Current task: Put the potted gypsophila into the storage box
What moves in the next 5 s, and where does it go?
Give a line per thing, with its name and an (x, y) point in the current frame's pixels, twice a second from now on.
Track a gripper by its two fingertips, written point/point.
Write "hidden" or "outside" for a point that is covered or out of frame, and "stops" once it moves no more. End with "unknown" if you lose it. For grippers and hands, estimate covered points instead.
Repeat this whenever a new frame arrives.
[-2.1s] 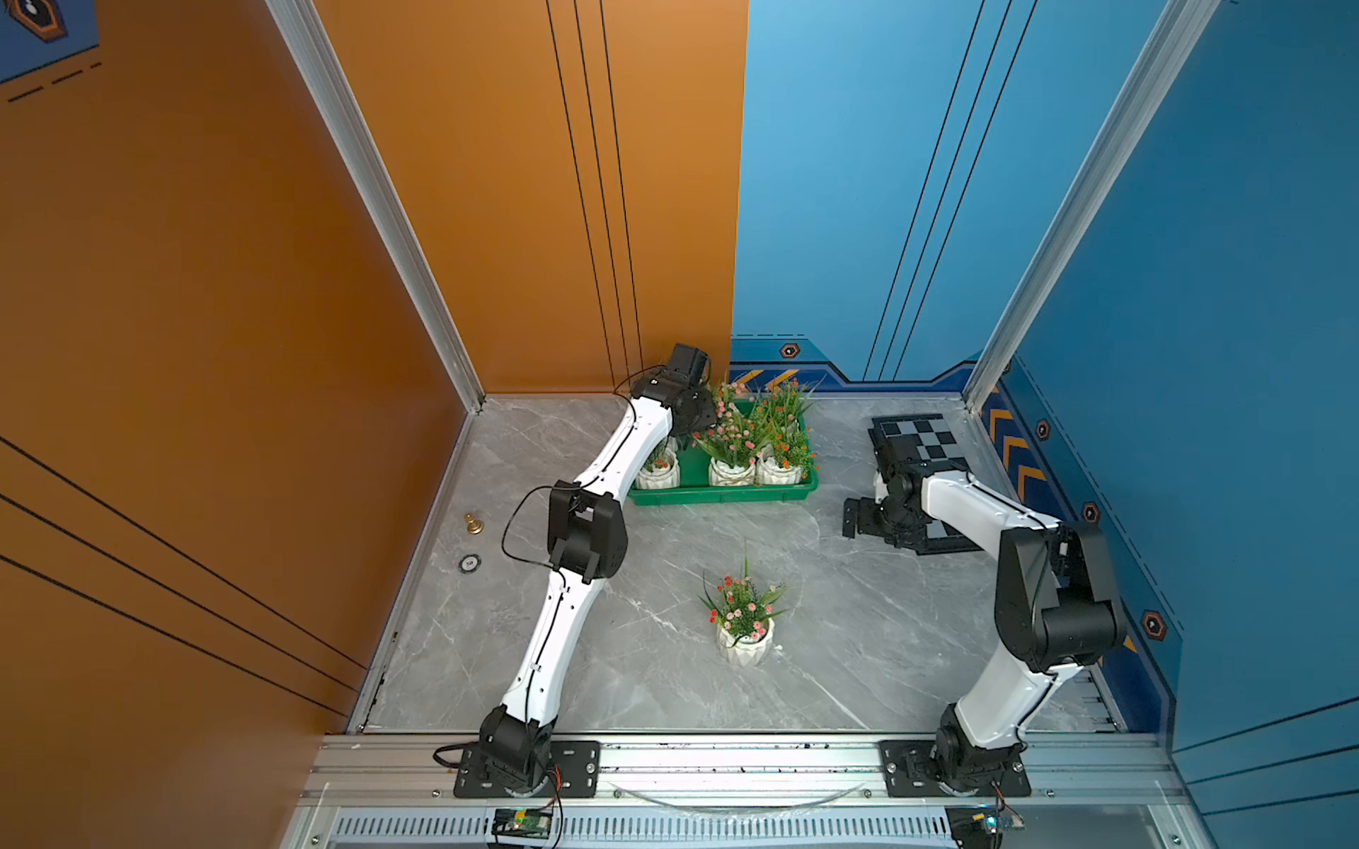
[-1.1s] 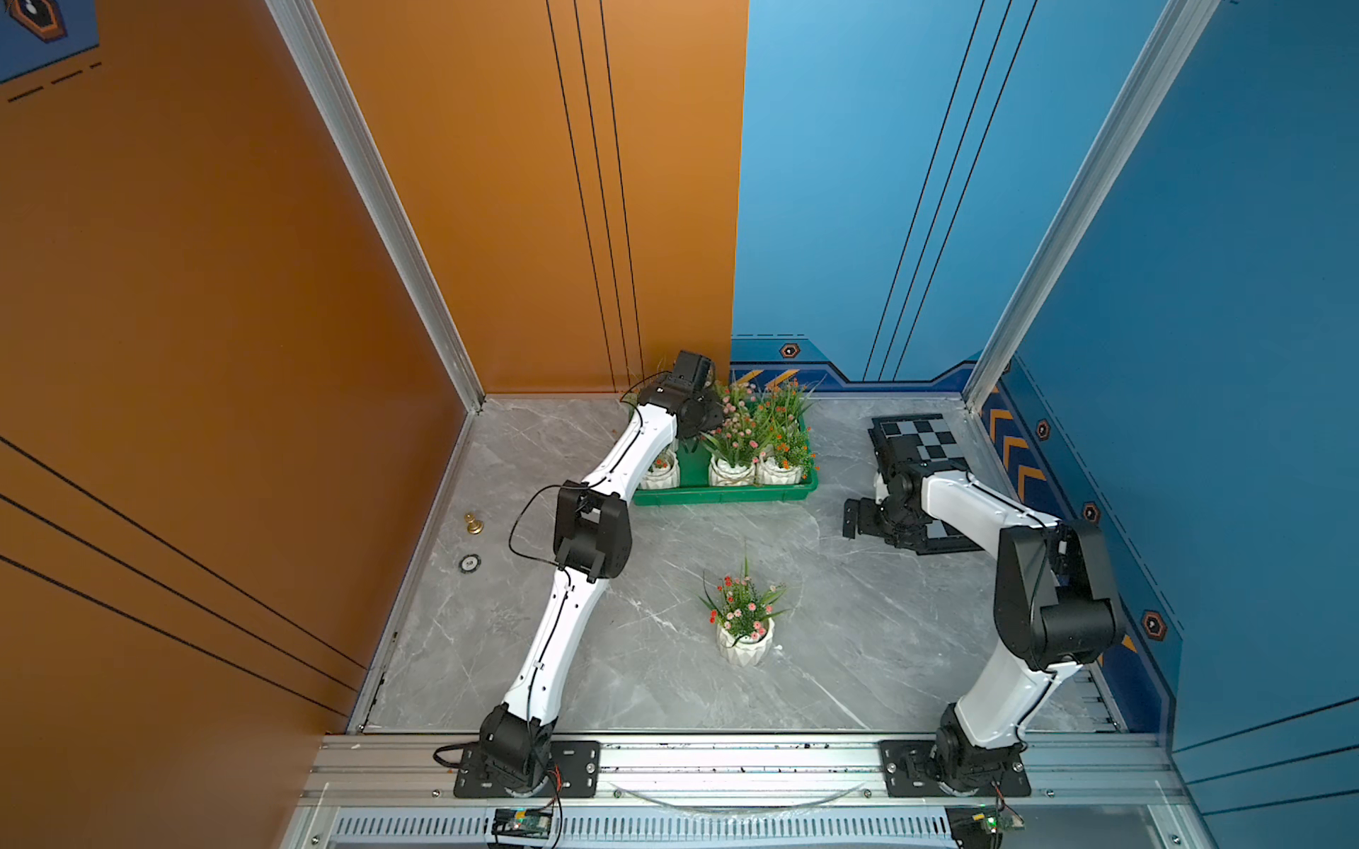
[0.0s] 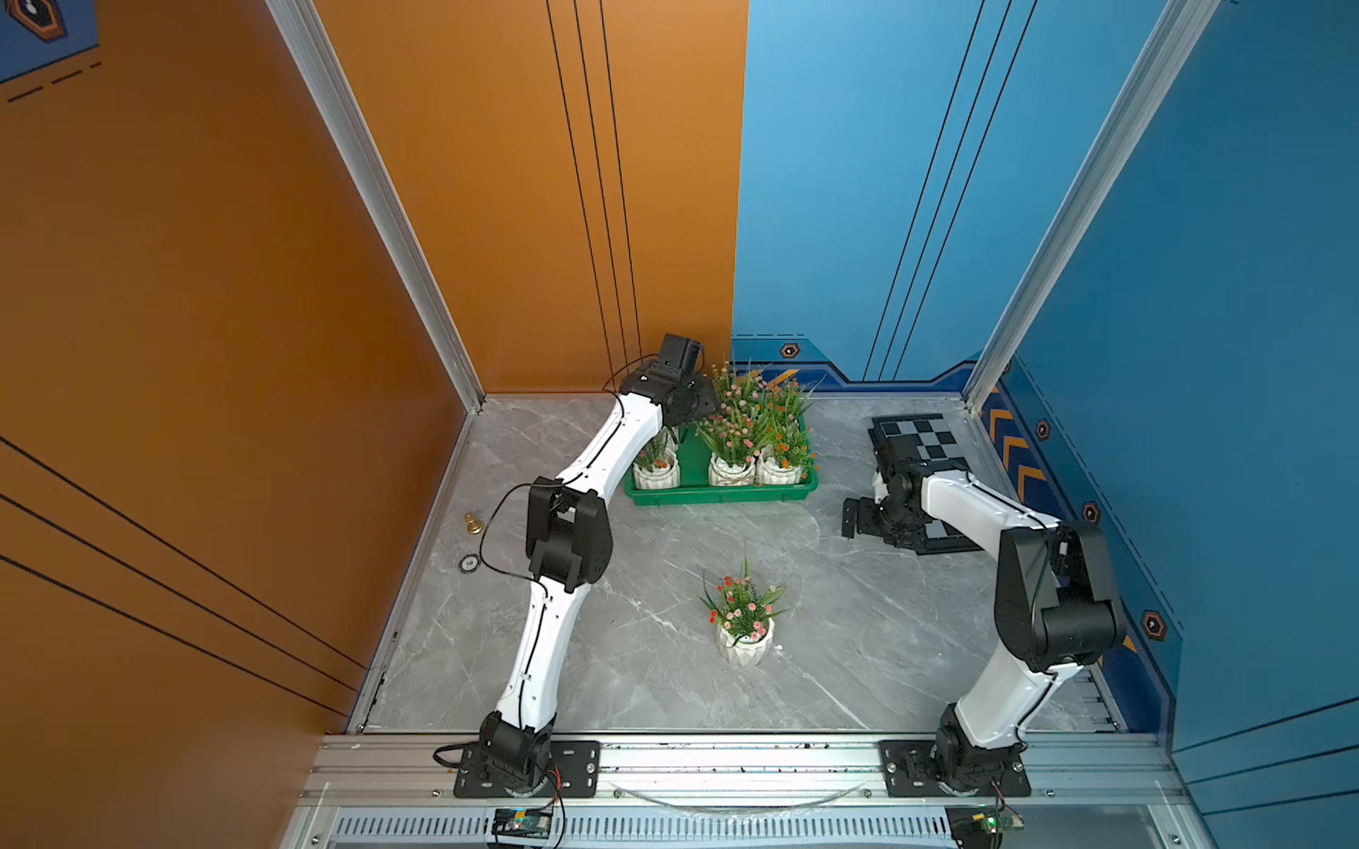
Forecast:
white pot with red and pink flowers: (743, 622) (743, 622) (743, 622) (743, 622) (743, 622) (743, 622) (743, 622) (741, 624) (743, 622) (744, 607) (745, 593)
robot's left gripper: (690, 409)/(716, 400) (658, 404)/(705, 391) (603, 441)/(656, 430) (571, 530)/(626, 517) (564, 568)/(618, 550) stops
robot's right gripper: (844, 533)/(894, 543) (840, 526)/(892, 534) (833, 552)/(884, 554) (803, 605)/(851, 596) (766, 630)/(809, 618) (765, 626)/(794, 617) (762, 622)/(780, 616) (763, 618)/(768, 616) (765, 615)/(770, 613) (768, 603)/(773, 601) (770, 588)/(774, 587)

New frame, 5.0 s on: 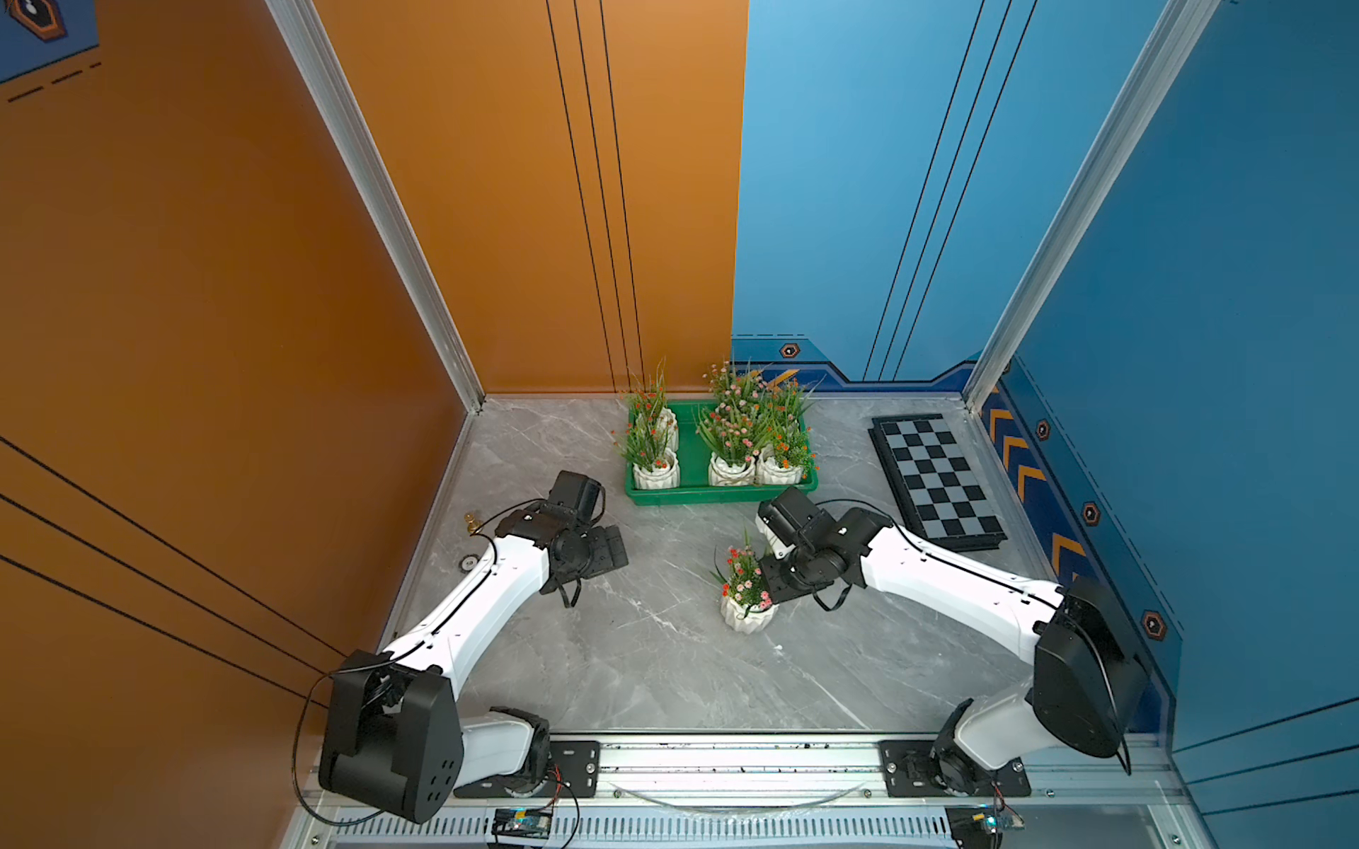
white pot with red and pink flowers: (745, 592) (727, 532) (705, 466) (692, 435) (693, 421) stops
robot's left gripper: (565, 575)/(617, 556) (558, 573)/(609, 552) (549, 568)/(600, 546) (546, 564)/(596, 540) (549, 562)/(599, 539) stops
robot's right gripper: (770, 587)/(774, 585) (749, 531)/(753, 530) (727, 454)/(731, 454) (713, 437)/(717, 437) stops

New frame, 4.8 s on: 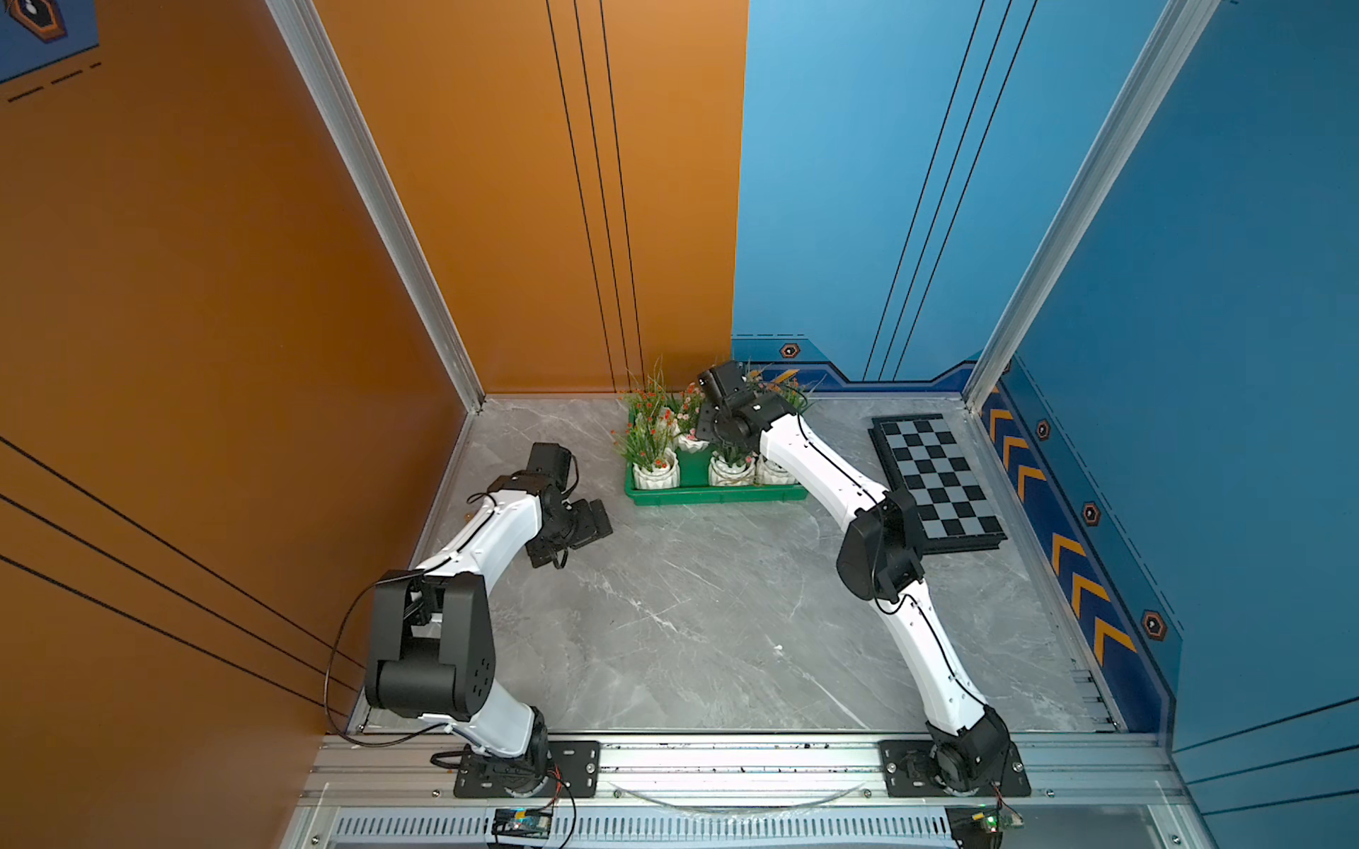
robot's left gripper: (559, 554)/(606, 532) (559, 554)/(607, 532) (560, 554)/(607, 531) (561, 555)/(608, 532) (561, 554)/(608, 532) (558, 542)/(605, 519) (546, 524)/(596, 501) (538, 523)/(589, 502) (529, 515)/(582, 498) (525, 519)/(579, 507) (523, 515)/(578, 511)
robot's right gripper: (712, 426)/(716, 426) (715, 428)/(719, 429) (716, 435)/(720, 435) (713, 443)/(717, 444) (706, 440)/(719, 442) (701, 419)/(715, 420) (718, 414)/(735, 414) (806, 430)/(847, 432) (855, 473)/(912, 480) (886, 486)/(943, 497) (889, 481)/(944, 491)

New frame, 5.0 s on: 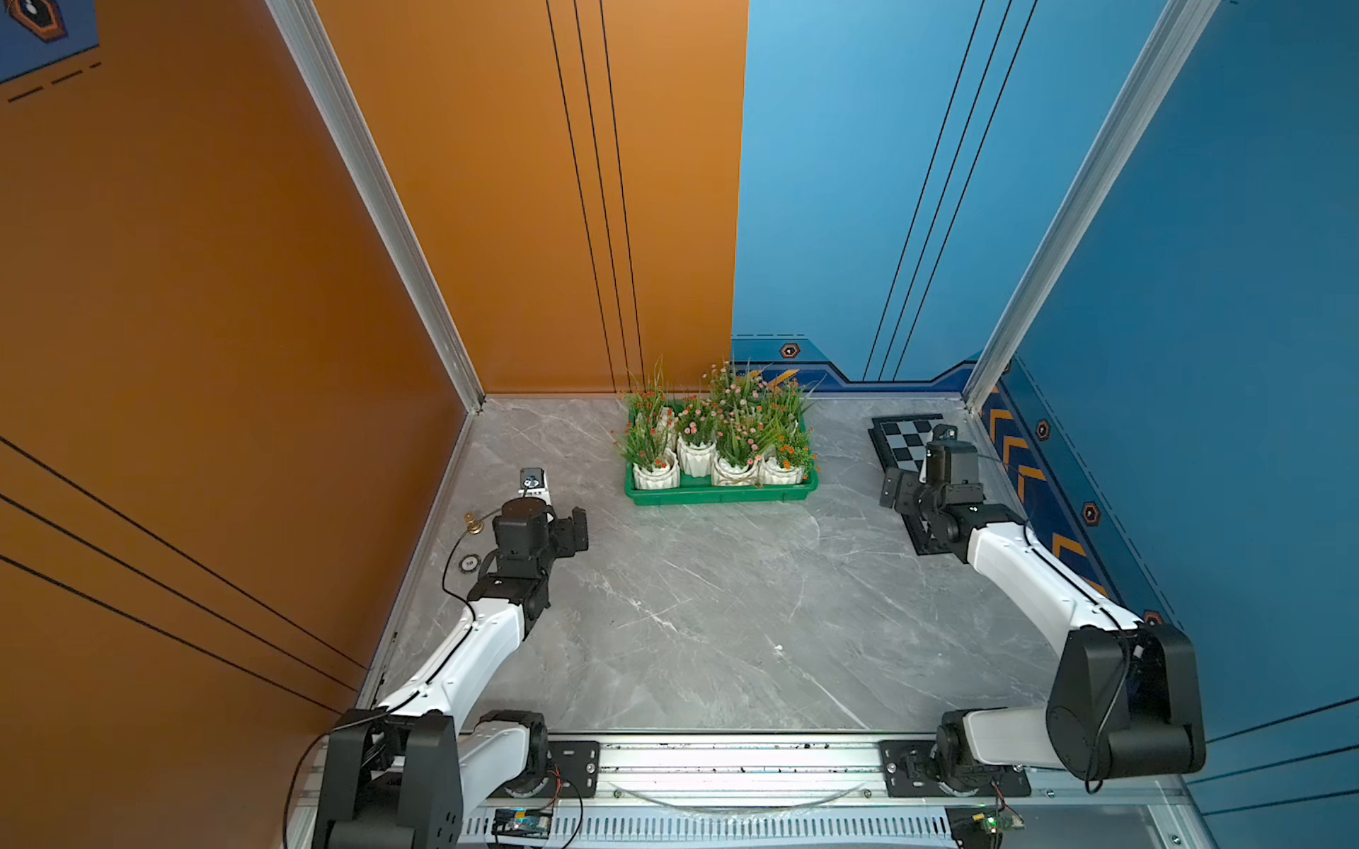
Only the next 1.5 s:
robot's right gripper: (889, 481)/(944, 491) (881, 490)/(933, 495) (878, 512)/(929, 518) (880, 508)/(931, 514)

